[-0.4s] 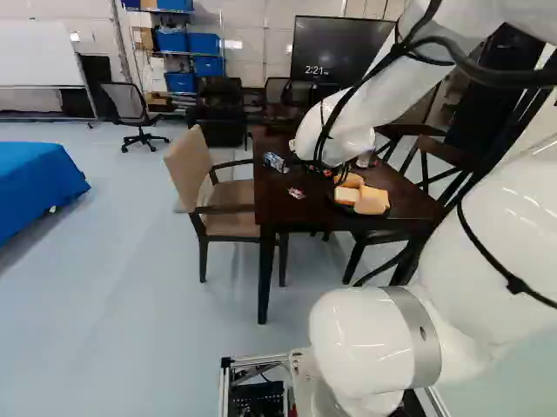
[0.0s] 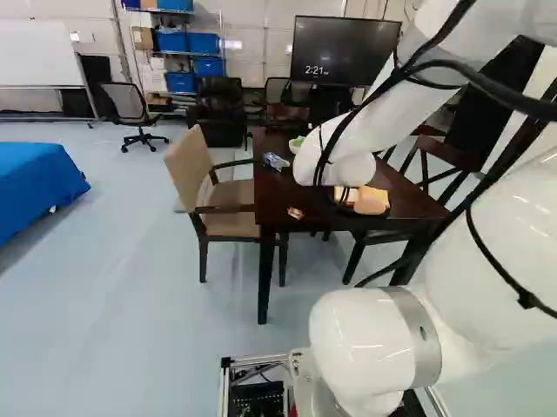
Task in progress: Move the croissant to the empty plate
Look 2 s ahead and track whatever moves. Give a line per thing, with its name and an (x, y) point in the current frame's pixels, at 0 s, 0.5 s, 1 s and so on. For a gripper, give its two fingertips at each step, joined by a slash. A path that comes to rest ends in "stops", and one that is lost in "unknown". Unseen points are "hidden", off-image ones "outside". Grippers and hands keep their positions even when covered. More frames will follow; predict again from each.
small patterned snack packet: (296, 213) (296, 230) (298, 244) (298, 251) (298, 253)
robot's right gripper: (289, 175)/(324, 180) (287, 183)/(323, 185) (287, 188)/(324, 189) stops

